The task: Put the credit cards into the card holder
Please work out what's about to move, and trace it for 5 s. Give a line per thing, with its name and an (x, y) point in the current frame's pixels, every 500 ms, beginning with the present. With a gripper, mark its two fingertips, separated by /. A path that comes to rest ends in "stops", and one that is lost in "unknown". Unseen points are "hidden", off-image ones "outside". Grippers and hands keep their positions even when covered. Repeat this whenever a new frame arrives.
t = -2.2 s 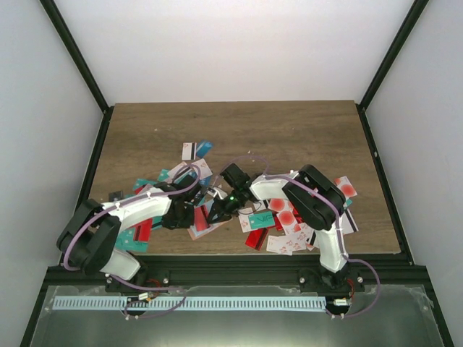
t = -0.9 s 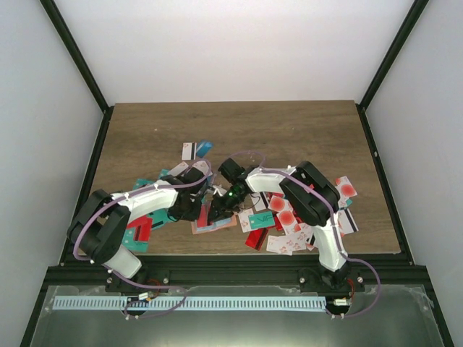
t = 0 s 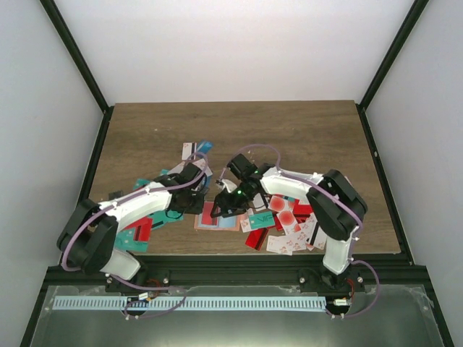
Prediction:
robot's left gripper: (192, 207)/(199, 208) (191, 205)/(206, 206) (194, 207)/(210, 207) (217, 201)/(230, 202) (207, 205)/(218, 206) (196, 209)/(208, 209) (191, 217)/(208, 216) (192, 219)/(209, 218) (188, 219)/(204, 216) (190, 221)/(205, 217) (195, 219)/(210, 215)
robot's right gripper: (212, 216)/(223, 215) (232, 206)/(247, 206) (241, 208)/(258, 208) (255, 209)/(272, 212) (246, 214)/(260, 217) (241, 215)/(250, 215) (245, 218)/(249, 218) (235, 203)/(241, 203) (215, 208)/(219, 208) (214, 215)/(216, 215) (218, 222)/(219, 222)

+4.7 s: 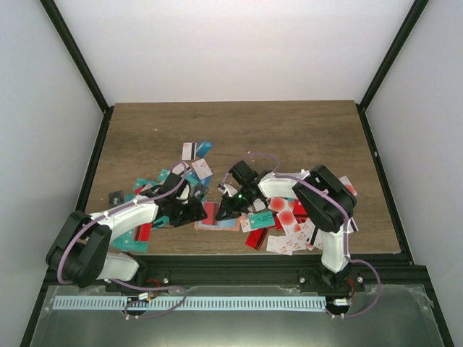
robot's left gripper: (192, 220)/(207, 216) (196, 219)/(210, 214) (199, 218)/(210, 215) (204, 216)/(212, 214) (208, 208)/(213, 208) (212, 212)/(218, 212) (224, 218)/(231, 219) (212, 207)/(220, 208) (209, 213)/(217, 214) (211, 214)/(220, 216) (213, 215)/(221, 216)
robot's right gripper: (217, 219)/(218, 219) (218, 222)/(219, 222) (218, 222)/(218, 222) (217, 222)/(218, 222) (215, 219)/(216, 219) (218, 216)/(220, 216) (238, 212)/(242, 212) (245, 213)/(255, 214) (243, 215)/(252, 216) (241, 213)/(246, 214) (242, 214)/(246, 215)

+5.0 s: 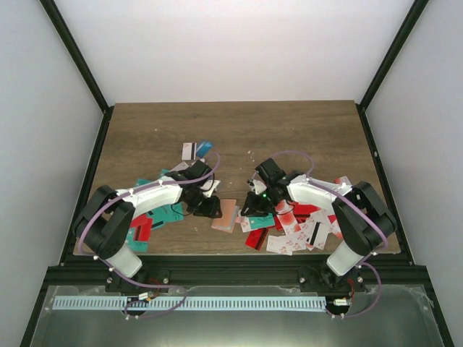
robot's left gripper: (213, 215)/(221, 216) (213, 217)/(221, 218) (216, 219)/(224, 220) (219, 220)/(227, 221) (218, 218)/(231, 220) (214, 214)/(227, 216) stops
robot's right gripper: (242, 214)/(246, 215) (242, 216)/(244, 217) (243, 217)/(244, 217) (240, 215)/(240, 215) (237, 215)/(237, 215) (237, 215)/(237, 215) (235, 212)/(235, 213) stops

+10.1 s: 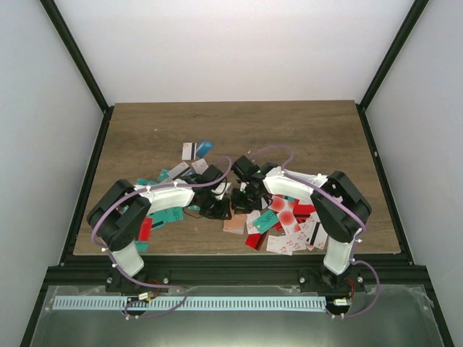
robot's left gripper: (227, 218)/(231, 218) (228, 219)/(231, 219) (227, 219)/(232, 219) (221, 224)/(230, 224) (198, 193)/(222, 193) (159, 163)/(187, 162) (132, 170)/(161, 168) (126, 173)/(153, 168) (125, 165)/(151, 161) stops
robot's right gripper: (236, 213)/(236, 213) (236, 215)/(236, 215) (235, 215)/(235, 215) (228, 212)/(242, 213) (236, 172)/(262, 174) (276, 157)/(305, 158) (292, 180)/(321, 179) (304, 175)/(332, 175) (300, 166)/(326, 163) (300, 160)/(326, 157) (300, 160)/(326, 157)

